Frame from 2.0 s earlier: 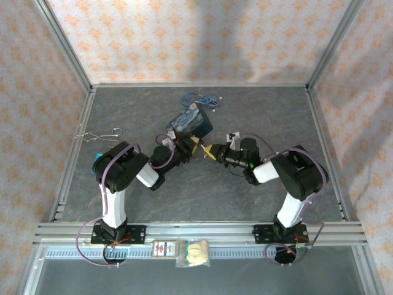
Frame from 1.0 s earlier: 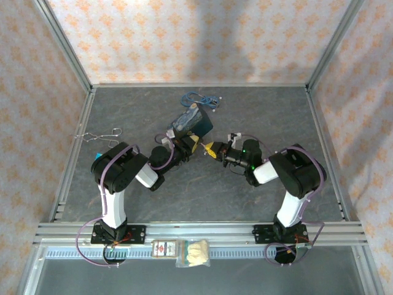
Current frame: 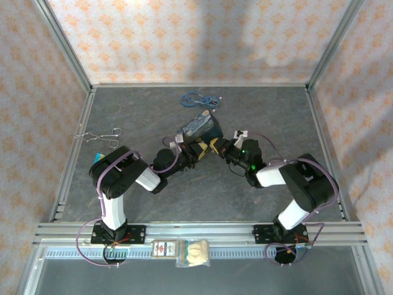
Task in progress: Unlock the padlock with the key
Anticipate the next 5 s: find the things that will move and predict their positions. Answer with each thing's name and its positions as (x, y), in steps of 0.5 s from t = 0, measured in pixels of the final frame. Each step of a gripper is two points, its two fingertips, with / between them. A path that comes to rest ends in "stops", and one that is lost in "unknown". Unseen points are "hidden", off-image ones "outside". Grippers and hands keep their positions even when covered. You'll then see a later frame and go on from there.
Starry Night patterned tin box: (201, 128) (187, 131) (181, 133) stops
small dark padlock: (203, 147) (193, 150) (191, 152) (192, 154) hidden hidden hidden hidden (192, 154) stops
small silver keys on ring: (211, 147) (212, 152) (216, 152) (216, 147) (213, 142) (213, 142) (213, 142) (215, 141) (217, 141) (215, 151) (214, 154)
robot's left gripper: (206, 147)/(206, 147) (195, 149)/(196, 149) (192, 151)/(193, 150) (195, 148)/(199, 143) (205, 147)/(208, 143) (210, 144)/(212, 141) (212, 143)/(213, 142) (212, 142)/(212, 142) (218, 141)/(218, 141) (212, 150)/(212, 150) (213, 152)/(213, 152)
robot's right gripper: (212, 141)/(212, 141) (212, 146)/(212, 146) (216, 146)/(216, 146) (216, 141)/(216, 141) (214, 135)/(214, 135) (215, 136)/(215, 136) (215, 136)/(215, 136) (221, 133)/(222, 137) (221, 135)/(224, 137) (218, 144)/(220, 144) (216, 149)/(217, 149)

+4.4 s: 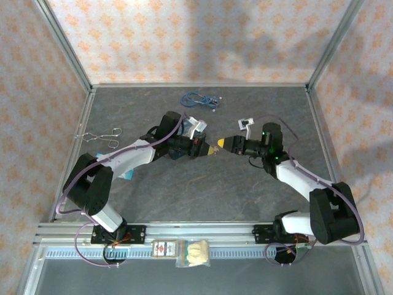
robot's left gripper: (213, 150)/(213, 150) (213, 152)/(213, 152) (212, 154)/(212, 154) (198, 140)/(205, 141) (192, 148)/(198, 144) (205, 144)/(208, 140) (207, 139)/(207, 139) (208, 136)/(208, 136) (210, 140)/(210, 140) stops
robot's right gripper: (219, 142)/(221, 142) (217, 148)/(218, 148) (213, 152)/(214, 152) (215, 155)/(215, 155) (218, 148)/(218, 148) (212, 145)/(212, 145) (212, 144)/(212, 144) (213, 141)/(216, 142) (208, 147)/(210, 146) (212, 145)/(215, 144) (211, 148)/(212, 147)

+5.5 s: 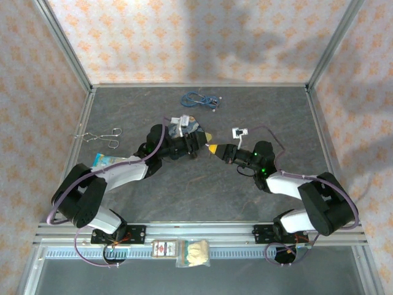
small dark padlock: (192, 154) (192, 154) (192, 154) (190, 152) (188, 150) (190, 148) stops
small silver keys on ring: (209, 148) (215, 149) (217, 146) (217, 150) (217, 153) (212, 157) (201, 158) (200, 155) stops
robot's left gripper: (206, 138)/(211, 136) (182, 154)/(189, 150) (183, 161)/(191, 156) (189, 153)/(195, 149) (191, 150)/(191, 149) (190, 148)/(190, 148) (192, 146)/(192, 145) stops
robot's right gripper: (211, 147)/(211, 147) (217, 148)/(217, 148) (220, 147)/(220, 147) (222, 148)/(222, 148) (222, 150)/(222, 150) (214, 158)/(214, 158) (203, 160)/(203, 160) (201, 156)/(201, 156) stops

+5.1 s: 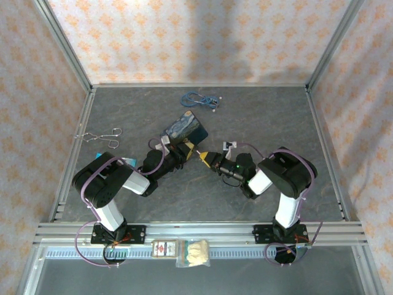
Starry Night patterned tin box: (185, 130) (185, 130) (188, 133) (188, 131) (184, 129) (183, 129) (184, 130) (184, 130) (190, 131) (193, 132) (197, 134)
robot's right gripper: (201, 155)/(201, 155) (199, 154)/(199, 154) (199, 152)/(199, 152) (199, 150)/(199, 150) (198, 147)/(198, 147) (197, 147)/(197, 147) (197, 150)/(197, 150) (197, 149)/(197, 149) (199, 144)/(200, 148) (202, 145)/(206, 151) (208, 147)/(212, 152)

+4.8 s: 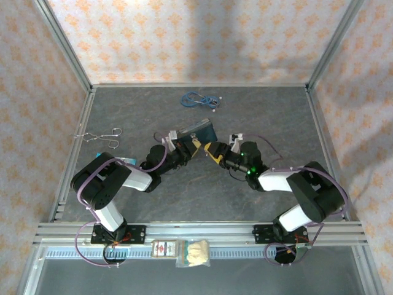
Starry Night patterned tin box: (196, 134) (198, 133) (198, 134) (198, 134) (197, 134) (195, 139) (193, 142) stops
small dark padlock: (196, 142) (198, 142) (198, 144) (198, 144) (197, 144) (195, 145) (193, 150) (193, 157) (192, 160) hidden hidden
small silver keys on ring: (204, 151) (204, 151) (204, 151) (204, 152) (203, 152) (202, 152) (201, 156) (201, 165) (201, 168) hidden hidden
robot's left gripper: (199, 145)/(199, 145) (201, 144)/(201, 144) (200, 146)/(200, 146) (201, 147)/(201, 147) (200, 147)/(200, 147) (199, 145)/(199, 145) (196, 150)/(196, 150) (196, 155)/(196, 155) (193, 160)/(195, 157) (170, 154)/(176, 145) (149, 143)/(155, 133)
robot's right gripper: (206, 147)/(210, 153) (206, 150)/(209, 153) (206, 147)/(209, 151) (206, 147)/(208, 149) (206, 150)/(207, 151) (206, 149)/(206, 149) (203, 152)/(203, 152) (207, 151)/(208, 156) (215, 149)/(220, 153) (195, 151)/(205, 151) (187, 165)/(195, 159)

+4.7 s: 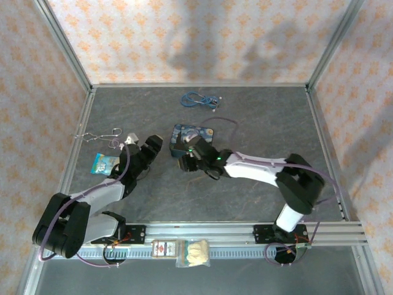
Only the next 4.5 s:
Starry Night patterned tin box: (192, 143) (192, 141) (193, 139) (194, 136) (194, 136) (193, 134) (193, 133) (193, 133) (192, 132) (190, 131)
robot's right gripper: (183, 161)/(192, 158) (193, 164)/(199, 157) (198, 162)/(201, 158) (202, 157)/(202, 157) (200, 157)/(200, 157) (197, 158)/(198, 156) (196, 154)/(200, 147) (198, 158)/(202, 150) (199, 150)/(199, 150) (194, 151)/(194, 151)

